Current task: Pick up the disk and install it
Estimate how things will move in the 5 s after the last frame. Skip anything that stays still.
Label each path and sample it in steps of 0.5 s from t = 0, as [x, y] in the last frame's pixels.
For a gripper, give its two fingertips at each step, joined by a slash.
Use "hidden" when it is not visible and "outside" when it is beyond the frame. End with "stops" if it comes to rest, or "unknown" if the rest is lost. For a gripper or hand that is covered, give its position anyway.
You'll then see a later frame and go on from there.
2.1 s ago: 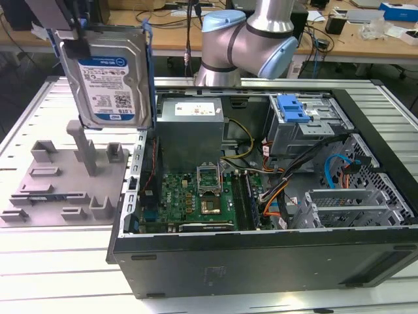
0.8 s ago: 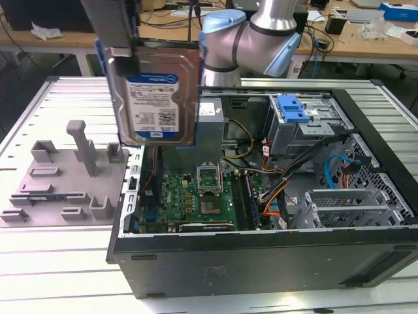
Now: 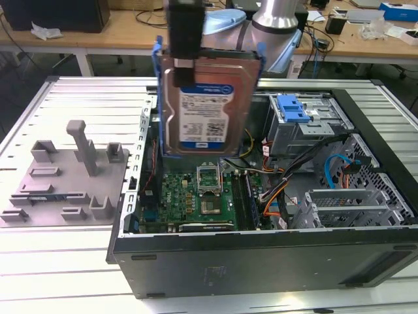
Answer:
hard disk in blue caddy: [206, 104] [223, 106] [240, 108] [258, 110] [275, 112] [277, 112] [280, 112] [288, 114] [295, 117] [302, 119] [316, 123]
gripper: [185, 69]/[186, 81] [221, 73]/[224, 86] [251, 75]/[256, 89] [255, 76]/[260, 89] [255, 76]/[260, 89] [256, 75]/[261, 89] [259, 76]/[264, 89] [260, 78]/[265, 92] [264, 79]/[269, 94] [277, 82]/[283, 97] [297, 86]/[304, 102]

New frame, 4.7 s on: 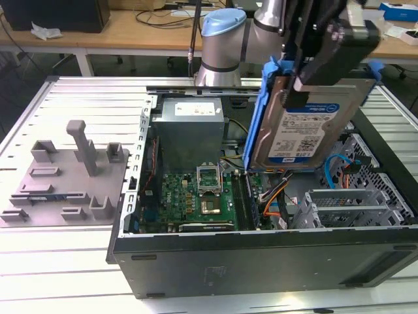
hard disk in blue caddy: [305, 120] [323, 125] [341, 130] [352, 132] [363, 134] [373, 136] [382, 137] stops
gripper: [286, 84]/[293, 100] [305, 88]/[312, 104] [328, 93]/[338, 110] [357, 97]/[368, 114] [373, 98]/[386, 115] [384, 99]/[398, 116] [384, 99]/[398, 116] [385, 99]/[398, 116] [386, 100]/[400, 117] [385, 99]/[398, 116] [383, 99]/[395, 116]

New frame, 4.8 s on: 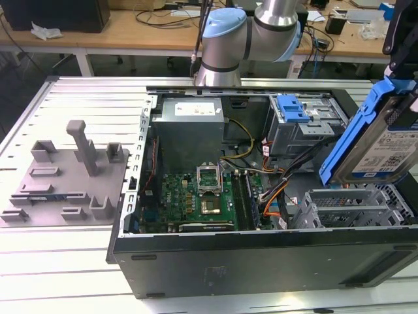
hard disk in blue caddy: [382, 137] [380, 139] [379, 141] [377, 143] [376, 145] [375, 146] [374, 148] [374, 151] [374, 152] [373, 155] [373, 156]
gripper: [384, 99]/[397, 116] [381, 100]/[394, 117] [380, 103]/[392, 119] [378, 106]/[390, 123] [377, 108]/[389, 124] [376, 111]/[388, 127] [375, 112]/[387, 129] [374, 115]/[386, 132] [374, 117]/[386, 134] [374, 119]/[386, 136] [373, 121]/[385, 138]

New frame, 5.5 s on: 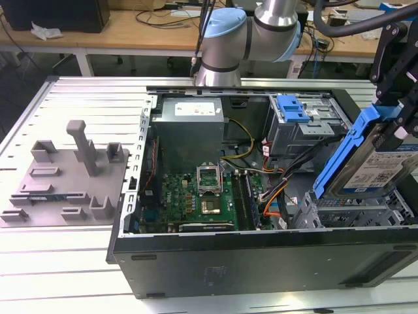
hard disk in blue caddy: [372, 158] [372, 158] [372, 159] [371, 161] [370, 162] [370, 163] [370, 164] [369, 165] [368, 167] [366, 169] [365, 172]
gripper: [373, 122]/[385, 139] [373, 123]/[384, 140] [373, 124]/[384, 141] [372, 125]/[383, 142] [370, 126]/[381, 143] [370, 127]/[381, 144] [370, 128]/[381, 145] [369, 130]/[380, 147] [368, 133]/[379, 149] [367, 135]/[377, 152] [365, 137]/[376, 154]

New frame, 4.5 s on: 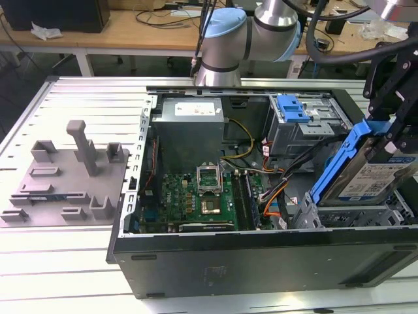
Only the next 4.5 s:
hard disk in blue caddy: [366, 169] [365, 172] [364, 174] [362, 176] [360, 179] [359, 182] [353, 190] [347, 198] [341, 206] [336, 212]
gripper: [367, 135]/[377, 152] [365, 137]/[376, 154] [363, 140]/[373, 157] [360, 145]/[370, 162] [358, 148]/[368, 165] [355, 154]/[364, 171] [352, 158]/[361, 174] [350, 159]/[360, 179] stops

